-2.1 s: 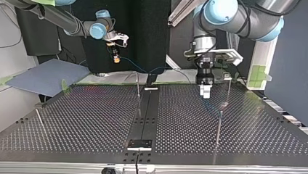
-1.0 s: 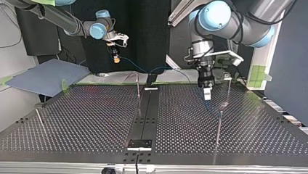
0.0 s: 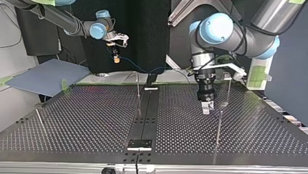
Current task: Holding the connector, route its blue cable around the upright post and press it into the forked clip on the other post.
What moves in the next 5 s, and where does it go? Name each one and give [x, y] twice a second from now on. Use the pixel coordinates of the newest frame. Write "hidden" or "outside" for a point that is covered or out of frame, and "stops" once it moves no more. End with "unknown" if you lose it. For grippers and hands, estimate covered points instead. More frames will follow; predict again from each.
blue cable: [177, 81] [177, 83] [177, 86] [178, 90] [178, 90] [178, 90] [178, 90] stops
robot's left gripper: [209, 110] [207, 121] [210, 132] [219, 152] [215, 150] [214, 148] [212, 140] [204, 133] [198, 126] [200, 122] [197, 120]

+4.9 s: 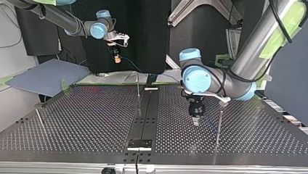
robot's left gripper: [199, 120] [196, 117] [202, 114] [204, 109] [203, 101] [213, 106] [243, 124] [252, 137] [239, 130] [226, 115] [226, 112]

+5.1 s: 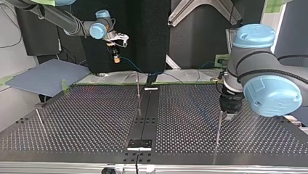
robot's left gripper: [228, 112] [232, 111] [231, 111] [230, 111] [222, 113] [207, 103] [202, 102] [203, 106] [206, 113] [212, 120] [214, 124]

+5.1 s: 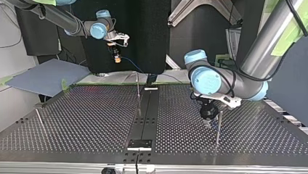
robot's left gripper: [213, 123] [209, 121] [203, 114] [198, 106] [193, 98] [187, 91] [181, 86] [174, 81] [172, 80] [170, 79] [166, 76]
robot's right gripper: [118, 58] [118, 58] [118, 58] [118, 58] [118, 59] [118, 58] [118, 58] [119, 58] [122, 58] stops

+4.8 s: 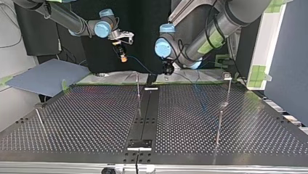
robot's left gripper: [169, 78] [163, 78] [161, 76] [160, 76] [159, 77] [153, 76] [154, 70] [155, 71] [152, 72] [153, 73] [150, 75]

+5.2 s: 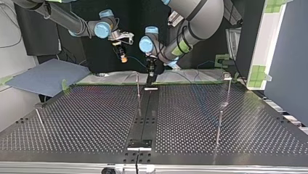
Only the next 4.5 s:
blue cable: [182, 87] [182, 87] [181, 89] [180, 90] [180, 91] [179, 92] [177, 94] stops
robot's left gripper: [151, 75] [152, 75] [152, 76] [155, 77] [157, 79] [156, 80] [155, 86] [155, 88] [153, 85] [149, 79]
robot's right gripper: [124, 58] [123, 62] [117, 66] [116, 68] [114, 71] [112, 72] [108, 74] stops

